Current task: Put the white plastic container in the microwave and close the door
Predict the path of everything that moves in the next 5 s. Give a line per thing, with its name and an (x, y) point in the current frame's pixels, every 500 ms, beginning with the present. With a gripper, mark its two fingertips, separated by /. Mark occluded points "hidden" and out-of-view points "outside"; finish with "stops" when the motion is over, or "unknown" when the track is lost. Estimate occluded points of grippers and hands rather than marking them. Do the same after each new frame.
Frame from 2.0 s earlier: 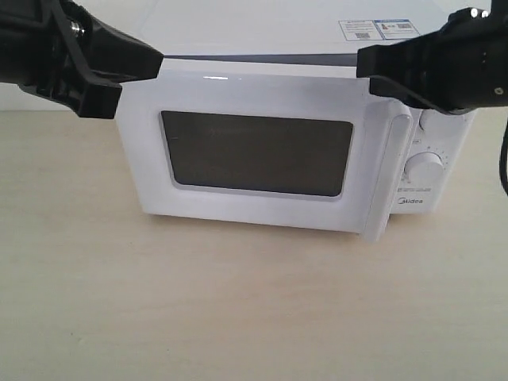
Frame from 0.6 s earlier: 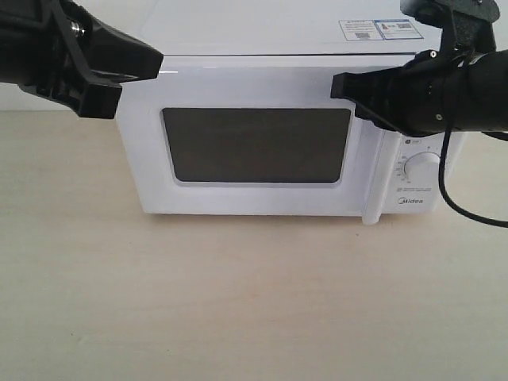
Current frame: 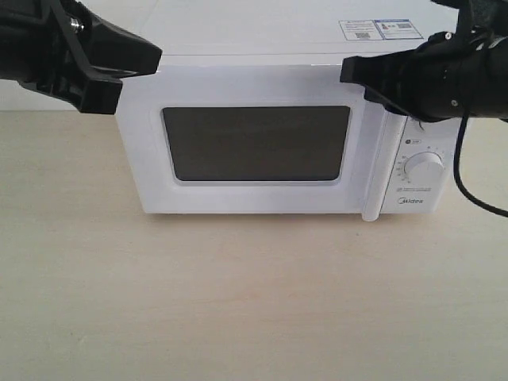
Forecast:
robot's left gripper: (157, 58)/(161, 60) (143, 50)/(146, 53) (133, 37)/(137, 40) stops
robot's right gripper: (368, 90)/(368, 90) (437, 23)/(438, 24) (465, 29)/(465, 29) (465, 29)/(465, 29) (477, 10)/(477, 10) outside outside outside outside outside outside

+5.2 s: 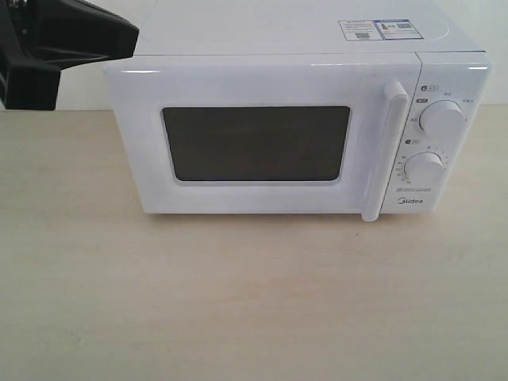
robot's left gripper: (133, 37)/(137, 40) (133, 37)/(137, 40) (133, 37)/(137, 40) (126, 29)/(129, 32) outside outside outside outside outside outside outside

